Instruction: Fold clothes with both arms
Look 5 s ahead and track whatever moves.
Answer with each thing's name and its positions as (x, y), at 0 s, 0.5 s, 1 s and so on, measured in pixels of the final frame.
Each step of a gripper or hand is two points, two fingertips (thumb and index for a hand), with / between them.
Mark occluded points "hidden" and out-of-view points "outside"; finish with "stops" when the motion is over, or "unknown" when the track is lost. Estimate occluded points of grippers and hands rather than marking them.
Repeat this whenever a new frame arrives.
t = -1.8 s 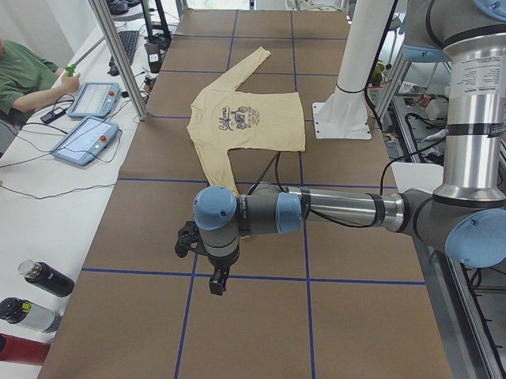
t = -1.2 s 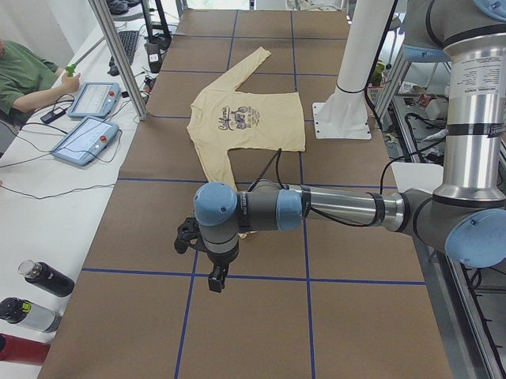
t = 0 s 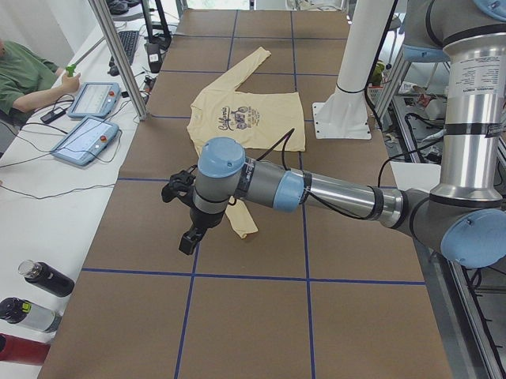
robot's left gripper: (190, 252)/(209, 228) (165, 245)/(189, 224) stops
robot's right gripper: (252, 6)/(253, 0) (251, 13)/(252, 8) (254, 35)/(256, 30) (259, 46)/(261, 41) (260, 49)/(261, 45) (260, 49)/(260, 47) (260, 49)/(260, 48) (260, 48)/(260, 48) (244, 43)/(244, 43) (221, 44)/(221, 43) (205, 57)/(206, 57)

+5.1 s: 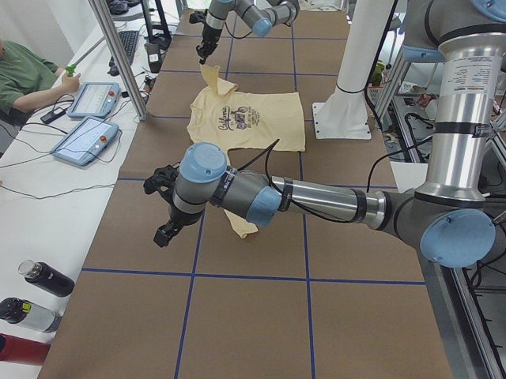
robot's left gripper: (164, 242)/(188, 222) (165, 244)/(188, 223) (165, 244)/(188, 224) (167, 239)/(191, 219) (196, 234)/(215, 214) (223, 238)/(236, 217) (233, 236)/(241, 215) (240, 234)/(244, 219) (239, 238)/(243, 224) (239, 237)/(242, 226) (243, 235)/(244, 231)
robot's right gripper: (201, 65)/(202, 65) (202, 92)/(202, 92) (200, 109)/(202, 108) (192, 109)/(204, 103) (196, 86)/(207, 77) (208, 54)/(212, 46) (222, 31)/(223, 24) (227, 25)/(228, 19) stops

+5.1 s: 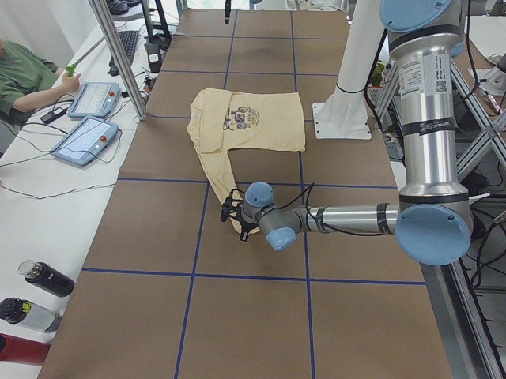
yellow long-sleeved shirt: (238, 131) (238, 130) (239, 128) (240, 124) stops
robot's left gripper: (244, 232)/(244, 232) (238, 207)/(238, 206) (222, 149)/(222, 149) (218, 101)/(218, 101) (221, 76)/(221, 76) (225, 78)/(225, 77) (228, 75)/(226, 68) (232, 92)/(232, 78) (251, 113)/(253, 98) (272, 132)/(275, 117) (288, 148)/(290, 134)
robot's right gripper: (227, 24)/(228, 18) (227, 24)/(228, 18) (227, 24)/(228, 18) (228, 25)/(229, 18) (228, 24)/(229, 18) (227, 24)/(229, 18) (227, 24)/(228, 18) (231, 31)/(234, 25) (251, 53)/(256, 47) (273, 75)/(278, 68) (280, 80)/(284, 73)

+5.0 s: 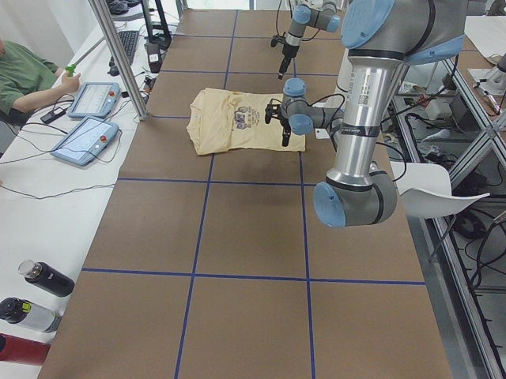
robot's left gripper: (288, 149)/(290, 134) (298, 152)/(298, 141) (303, 152)/(304, 144) (304, 153)/(304, 146) (304, 148)/(304, 148) (304, 147)/(304, 147) (304, 146)/(304, 146) stops
robot's right gripper: (280, 80)/(284, 73) (281, 79)/(284, 73) (281, 79)/(284, 73) (281, 80)/(285, 73) (284, 82)/(288, 75) (289, 88)/(292, 83) (294, 93)/(296, 90) (297, 96)/(299, 92) (297, 95)/(298, 94) stops

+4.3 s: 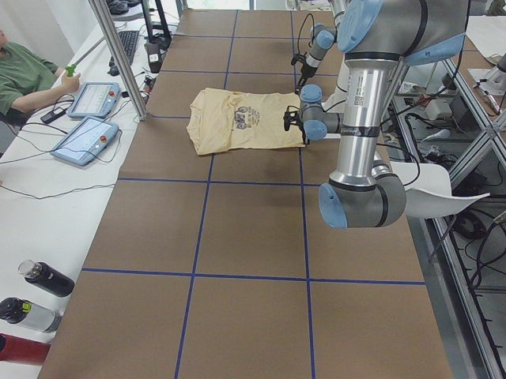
robot's left gripper: (304, 144)/(304, 144) (304, 143)/(304, 143) (306, 139)/(306, 139) (319, 116)/(319, 115) (320, 94)/(320, 94) (282, 111)/(282, 111) (254, 118)/(254, 118) (247, 133)/(247, 133) (250, 142)/(250, 142) (246, 145)/(246, 145) (237, 144)/(238, 139)
robot's right gripper: (295, 94)/(295, 93) (294, 94)/(294, 93) (293, 92)/(293, 92) (296, 69)/(296, 69) (299, 43)/(299, 43) (269, 56)/(269, 56) (241, 67)/(241, 67) (228, 74)/(228, 74) (222, 78)/(222, 78) (217, 85)/(218, 85) (212, 85)/(217, 80)

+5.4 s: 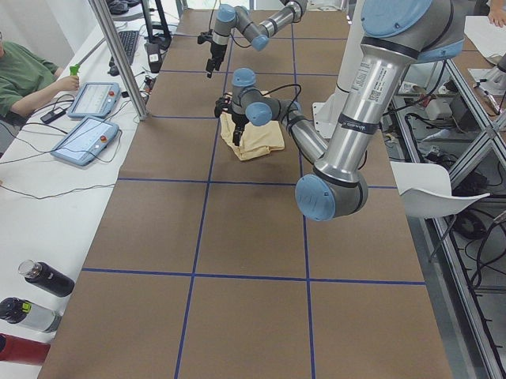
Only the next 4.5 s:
yellow long-sleeved shirt: (250, 125) (250, 125) (250, 125) (250, 125) (250, 125) (250, 125) (250, 125) (250, 125) (239, 130) (228, 136)
human hand on the right: (73, 76)/(78, 77) (70, 65)/(75, 67) (68, 61)/(72, 64) stops
human hand on the left: outside (24, 64)/(26, 73) (30, 71)/(35, 80) (35, 76)/(40, 85) stops
robot's left gripper: (239, 145)/(244, 132) (268, 145)/(270, 130) (281, 148)/(282, 136) (289, 149)/(289, 140) (289, 149)/(289, 142) (285, 149)/(285, 143) (285, 149)/(285, 144) (282, 146)/(282, 146) (254, 160)/(254, 160) (215, 163)/(215, 163)

